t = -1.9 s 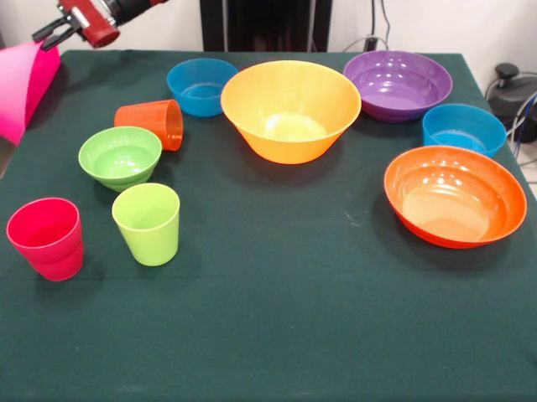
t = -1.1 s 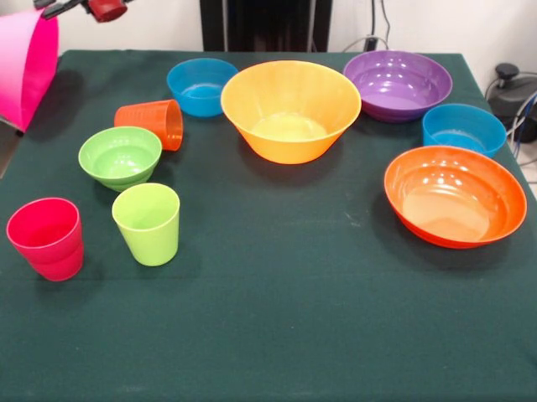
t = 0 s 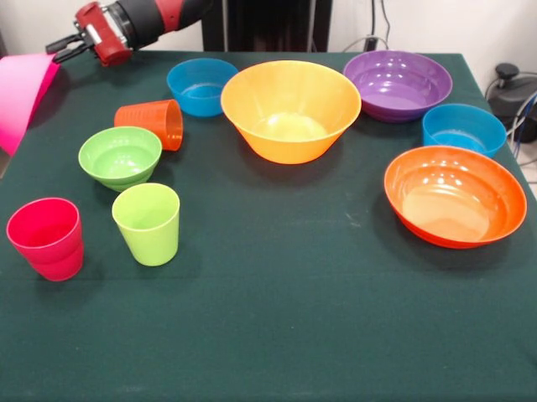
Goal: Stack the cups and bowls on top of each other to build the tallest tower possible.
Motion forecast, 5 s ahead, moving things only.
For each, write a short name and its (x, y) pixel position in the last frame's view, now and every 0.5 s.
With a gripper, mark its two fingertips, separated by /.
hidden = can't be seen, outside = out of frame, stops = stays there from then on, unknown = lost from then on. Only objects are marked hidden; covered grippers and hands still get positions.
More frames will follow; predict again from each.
large pink bowl: (14, 95) (14, 95) (18, 88) (24, 77) (23, 77) (22, 77) (23, 77) (23, 75) (26, 73) (30, 70) (44, 80)
gripper: (53, 56)/(53, 56) (54, 56)/(54, 56) (65, 47)/(65, 47) (68, 37)/(68, 37) (65, 34)/(65, 34) (65, 35)/(65, 35) (68, 35)/(68, 35) (70, 34)/(70, 34) (73, 30)/(73, 30) (85, 32)/(85, 32) (98, 49)/(90, 28)

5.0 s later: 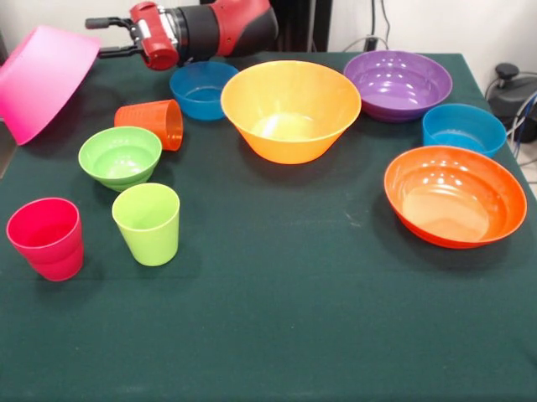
large pink bowl: (44, 80) (44, 79) (10, 106) hidden hidden hidden hidden hidden hidden hidden hidden
small blue bowl: (205, 90) (206, 92) (208, 95) (210, 98) stops
gripper: (98, 49)/(90, 28) (99, 48)/(93, 27) (104, 50)/(97, 30) (110, 52)/(103, 36) (127, 72)/(117, 59) (132, 72)/(119, 61) (99, 38)/(85, 27) (89, 17)/(72, 5) (112, 30)/(95, 20) (132, 38)/(114, 28) (146, 28)/(127, 19)

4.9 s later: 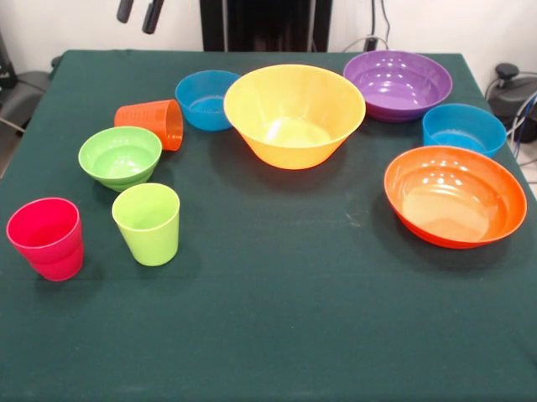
gripper: (149, 27)/(129, 18) (164, 29)/(143, 23) (203, 46)/(182, 41) (270, 42)/(247, 39) (295, 54)/(271, 50) (314, 86)/(292, 81) (311, 85)/(290, 79) (303, 86)/(283, 79) (305, 110)/(288, 102) (314, 127)/(296, 119) (330, 127)/(309, 119)

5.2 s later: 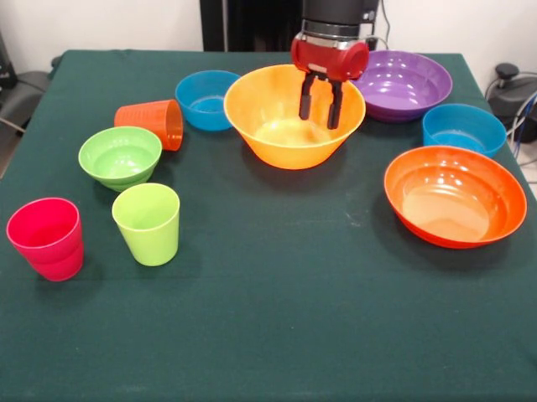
gripper: (330, 127)/(309, 119) (325, 156)/(301, 148) (308, 210)/(285, 200) (304, 192)/(282, 179) (295, 166)/(273, 152) (291, 173)/(270, 159) (299, 177)/(279, 162) (301, 169)/(281, 154) (303, 160)/(283, 144) stops

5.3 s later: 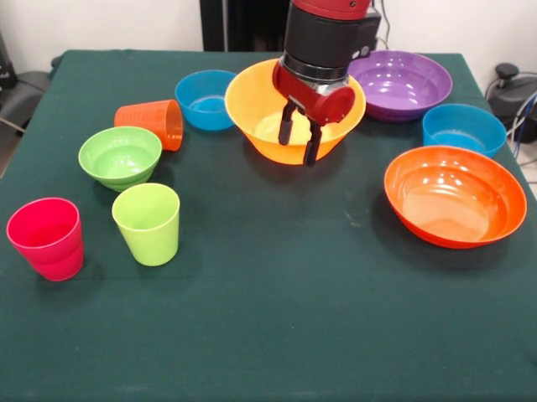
large yellow bowl: (295, 110) (294, 109) (292, 106) (298, 80) (296, 68) (296, 68) (294, 71) (293, 75) stops
gripper: (306, 162)/(288, 146) (307, 163)/(289, 147) (307, 168)/(290, 151) (316, 156)/(301, 138) (320, 139)/(304, 120) (319, 138)/(304, 119) (317, 131)/(302, 111) (323, 118)/(307, 98) (322, 113)/(306, 94) (318, 116)/(303, 96) (314, 118)/(300, 99)

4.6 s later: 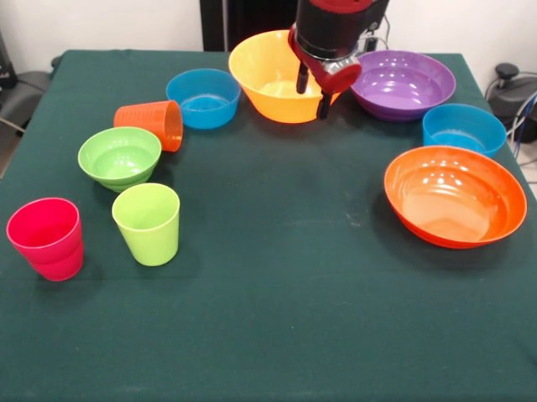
large yellow bowl: (293, 75) (293, 75) (292, 75) (286, 78) (261, 91) (240, 135) (207, 170) (228, 171) (268, 159) (277, 157) (277, 159)
light green cup: (148, 224) (148, 224) (148, 224) (148, 224) (148, 224) (148, 224) (136, 231) (138, 236) (154, 224) stops
gripper: (318, 116)/(303, 96) (314, 118)/(300, 99) (302, 113)/(302, 113) (294, 105)/(294, 105) (293, 113)/(293, 113) (271, 152)/(271, 152) (251, 197)/(251, 197) (292, 195)/(292, 195) (335, 183)/(335, 183) (343, 179)/(343, 179) (343, 181)/(343, 181)

